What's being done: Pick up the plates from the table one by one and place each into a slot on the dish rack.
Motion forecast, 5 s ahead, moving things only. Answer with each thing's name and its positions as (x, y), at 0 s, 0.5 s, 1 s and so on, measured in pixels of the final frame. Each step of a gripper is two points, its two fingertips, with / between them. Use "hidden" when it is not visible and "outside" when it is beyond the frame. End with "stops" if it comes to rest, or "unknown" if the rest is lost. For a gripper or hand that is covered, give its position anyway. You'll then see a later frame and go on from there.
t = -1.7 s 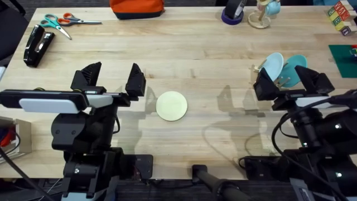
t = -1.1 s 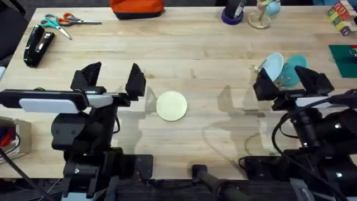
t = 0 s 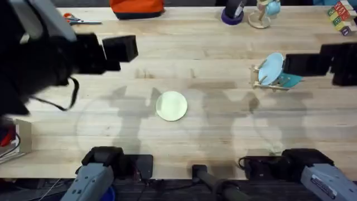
robot's left gripper: (89, 41)/(126, 41) (92, 36)/(129, 34) (108, 45)/(140, 43) (123, 62)/(153, 61) (139, 67)/(139, 67) (147, 69)/(147, 69) (162, 82)/(162, 83) (164, 86)/(164, 86) (163, 87)/(163, 87) (162, 92)/(162, 92) (162, 94)/(162, 94)
robot's right gripper: (288, 64)/(328, 63) (294, 56)/(335, 55) (295, 49)/(336, 48) stops

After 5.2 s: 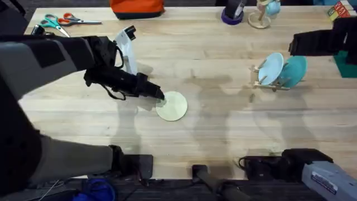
robot's right gripper: (295, 47)/(337, 46) (295, 49)/(336, 48) (295, 50)/(336, 49) (295, 51)/(336, 50) (294, 50)/(336, 50) (268, 58)/(295, 72) (259, 62)/(283, 87) (248, 73)/(272, 95) (200, 95)/(222, 109) (178, 97)/(200, 108) (174, 96)/(194, 107)

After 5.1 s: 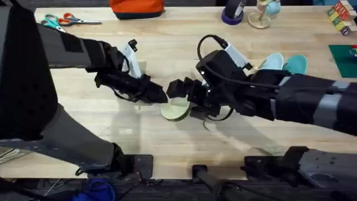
pale yellow plate: (175, 105) (175, 105) (175, 104) (172, 103) (173, 101) (174, 99) (181, 90) (203, 51) (251, 51) (299, 50) (347, 49)
robot's left gripper: (166, 100)/(166, 100) (166, 100)/(166, 100) (166, 99)/(166, 99) (165, 99)/(165, 99) (160, 94)/(160, 94) (138, 65)/(138, 65) (119, 65)/(135, 66) (114, 61)/(139, 63) stops
robot's right gripper: (173, 96)/(194, 107) (169, 97)/(189, 108) (175, 101)/(184, 106) (178, 101)/(178, 101) (179, 100)/(179, 100) (178, 96)/(178, 96) (185, 84)/(185, 84) (205, 48)/(205, 48) (277, 7)/(277, 7) (352, 3)/(352, 3) outside

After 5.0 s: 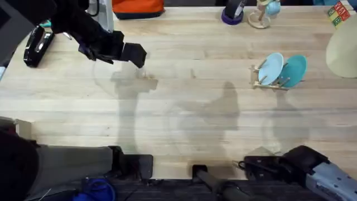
pale yellow plate: (347, 49) (351, 55) (355, 61) (356, 60) (350, 52) (338, 51) (329, 52) (326, 54) (319, 56) (315, 53) (302, 59)
robot's right gripper: outside outside outside outside outside (349, 46)/(349, 46) (338, 47)/(338, 47) (332, 51)/(332, 51) (327, 53)/(327, 53) (321, 49)/(321, 49) (307, 56)/(307, 56)

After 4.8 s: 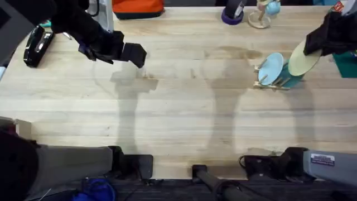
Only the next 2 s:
pale yellow plate: (305, 56) (297, 63) (293, 67) (291, 69) (288, 71)
robot's right gripper: (311, 53)/(311, 53) (303, 59)/(303, 59) (299, 62)/(299, 62) (295, 63)/(300, 64) (294, 61)/(303, 63)

